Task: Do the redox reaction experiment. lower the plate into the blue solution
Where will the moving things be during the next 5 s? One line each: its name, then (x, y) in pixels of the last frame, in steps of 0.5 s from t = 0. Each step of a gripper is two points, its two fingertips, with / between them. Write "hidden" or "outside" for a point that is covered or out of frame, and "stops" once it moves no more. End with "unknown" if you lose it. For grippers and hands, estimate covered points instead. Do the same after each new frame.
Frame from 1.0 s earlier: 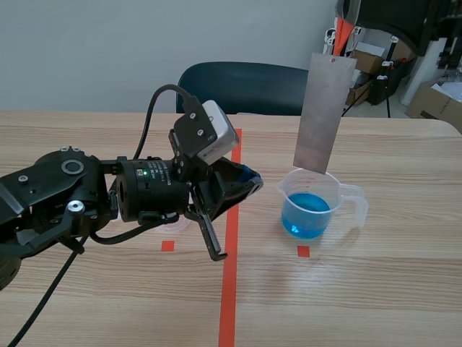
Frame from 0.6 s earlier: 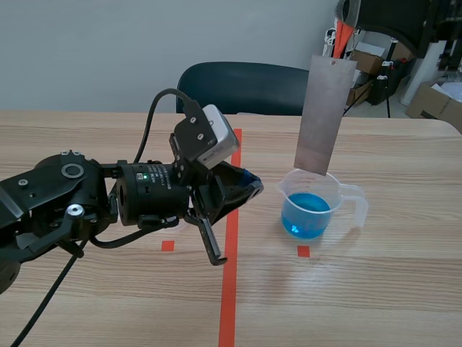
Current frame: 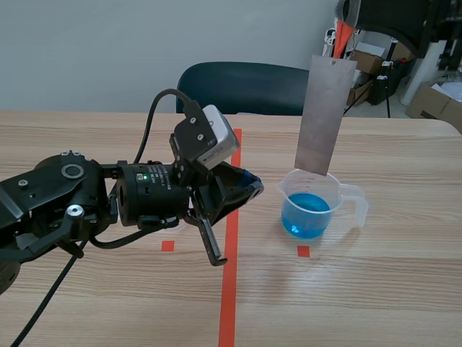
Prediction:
metal plate with orange tab: (323, 113) (323, 118) (328, 128) (327, 141) (323, 155) (316, 170) (304, 181) (299, 185) stops
robot's left gripper: (253, 179)/(253, 179) (252, 176)/(255, 180) (196, 189)/(209, 211) (135, 230)/(160, 272) (90, 292)/outside (95, 330)/outside (83, 309)/outside (82, 281)/(117, 337) (80, 272)/(115, 329) stops
robot's right gripper: (347, 4)/(348, 4) (341, 14)/(342, 13) (345, 20)/(346, 19) (342, 51)/(343, 51) (331, 79)/(333, 79) (321, 99)/(322, 99) (306, 112)/(306, 111) (292, 121)/(293, 120) (299, 116)/(300, 116) stops

